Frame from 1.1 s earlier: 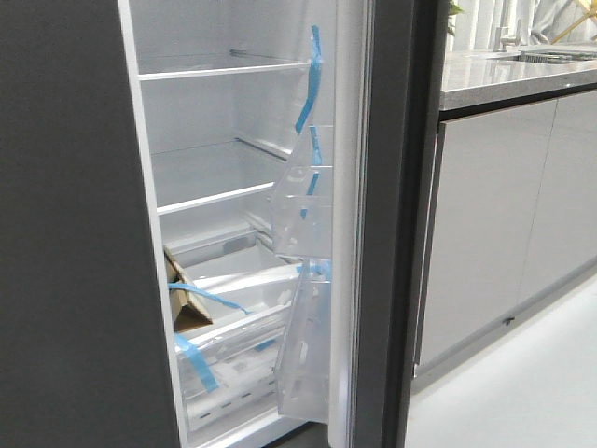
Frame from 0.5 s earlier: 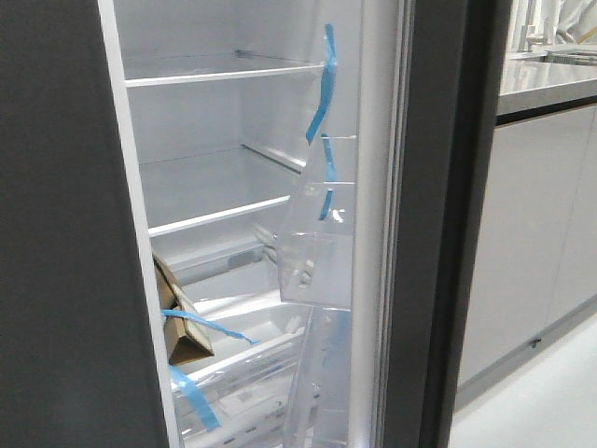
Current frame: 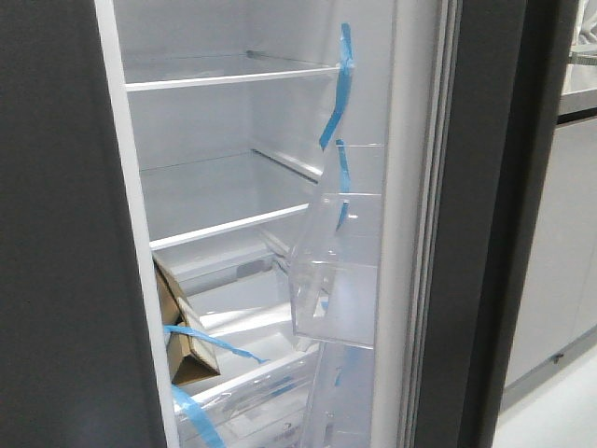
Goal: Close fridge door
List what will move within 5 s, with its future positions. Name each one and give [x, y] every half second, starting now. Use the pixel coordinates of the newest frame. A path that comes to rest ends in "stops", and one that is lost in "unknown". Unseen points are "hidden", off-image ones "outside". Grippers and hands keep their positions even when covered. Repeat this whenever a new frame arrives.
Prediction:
dark gray fridge door: [451, 228] [451, 228] [471, 228] [475, 228] [478, 228] [479, 228] [416, 222] [326, 215] [301, 215] [296, 215] [294, 215]

